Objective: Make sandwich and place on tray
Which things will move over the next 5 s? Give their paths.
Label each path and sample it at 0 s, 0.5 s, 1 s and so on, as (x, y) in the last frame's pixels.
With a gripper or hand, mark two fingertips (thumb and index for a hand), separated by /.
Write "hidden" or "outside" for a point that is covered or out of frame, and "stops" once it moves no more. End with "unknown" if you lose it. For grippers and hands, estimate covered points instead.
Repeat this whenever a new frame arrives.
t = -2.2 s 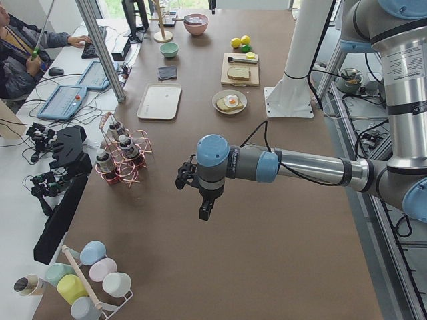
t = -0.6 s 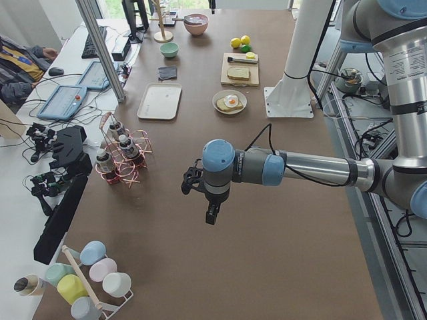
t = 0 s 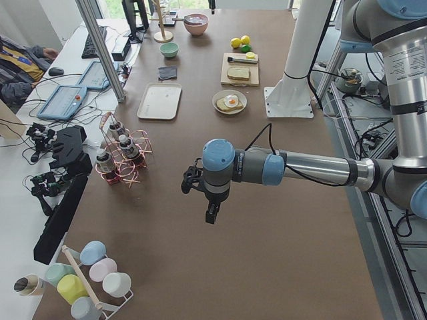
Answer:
robot's right gripper: (214, 13)/(212, 8) (215, 14)/(212, 8) (215, 17)/(212, 11) (215, 30)/(215, 25) (222, 52)/(223, 47) (233, 65)/(234, 60) (238, 70)/(238, 65) (238, 72)/(238, 68) (238, 70)/(238, 70) (236, 68)/(236, 68) (233, 73)/(233, 73)

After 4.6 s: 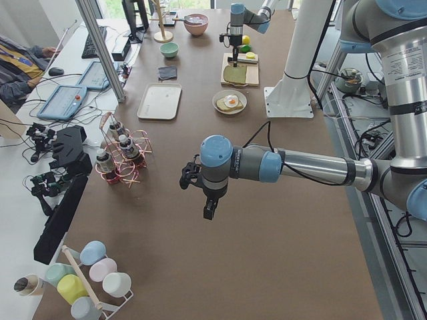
plain bread slice: (235, 75) (233, 81) (232, 88) (232, 94) (231, 98) stops
robot's left gripper: (210, 216)/(218, 194) (211, 216)/(218, 195) (211, 217)/(219, 195) (211, 217)/(219, 195) (212, 217)/(219, 195) (213, 218)/(219, 196) (208, 193)/(210, 172) (212, 150)/(213, 133) (219, 124)/(218, 109) (225, 115)/(225, 103) (232, 117)/(232, 109)
robot's right gripper: (235, 68)/(235, 68) (233, 75)/(233, 75) (231, 87)/(231, 87) (231, 90)/(231, 90) (229, 94)/(229, 94) (229, 95)/(228, 95) (221, 85)/(220, 83) (209, 68)/(210, 66) (204, 52)/(205, 51) (204, 43)/(205, 42) (206, 40)/(206, 38)

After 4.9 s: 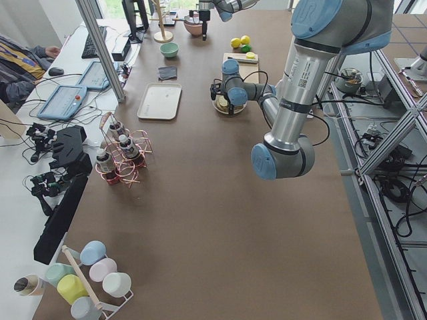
plain bread slice: (231, 99) (231, 99) (231, 99) (218, 94) (203, 90) (186, 93) (168, 96) (159, 97) stops
round white plate: (230, 102) (230, 102) (230, 102) (216, 97) (201, 93) (184, 96) (166, 99) (157, 101) stops
bread slice with fried egg: (230, 103) (230, 103) (230, 103) (217, 98) (202, 94) (185, 97) (167, 100) (158, 102) stops
robot's left gripper: (231, 116)/(231, 107) (233, 119)/(233, 111) (233, 116)/(233, 113) (229, 110)/(229, 109) (199, 103)/(199, 102) (165, 105)/(165, 105) (161, 108)/(161, 105) (165, 123)/(164, 110) (155, 150)/(159, 136) (155, 185)/(163, 166) (182, 223)/(191, 201)
robot's right gripper: (205, 40)/(206, 38) (206, 40)/(206, 37) (206, 40)/(207, 38) (206, 40)/(207, 38) (206, 39)/(206, 37) (207, 37)/(207, 35) (208, 37)/(208, 35) (205, 37)/(206, 35) (200, 27)/(199, 23) (202, 17)/(200, 12) (204, 14)/(202, 9)

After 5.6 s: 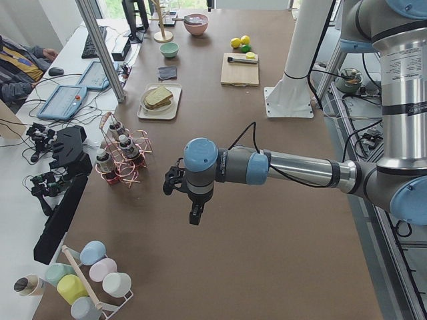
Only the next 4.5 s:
reacher stick with green handle: hidden hidden hidden hidden hidden hidden hidden (53, 54) (38, 41) (26, 31)
hand on the left: outside outside outside outside outside outside outside (36, 79)/(40, 81) (37, 73)/(42, 75) (37, 67)/(44, 69)
hand on the right: (53, 57)/(59, 55) (53, 57)/(59, 55) (53, 57)/(59, 55) (53, 57)/(59, 55) (53, 57)/(59, 54) (53, 56)/(58, 53) (52, 55)/(58, 52) (55, 53)/(60, 50) (67, 47)/(74, 44) (78, 42)/(87, 38)
robot's left gripper: (197, 221)/(204, 198) (199, 218)/(207, 196) (202, 222)/(210, 201) (203, 221)/(211, 200) (203, 217)/(210, 195) stops

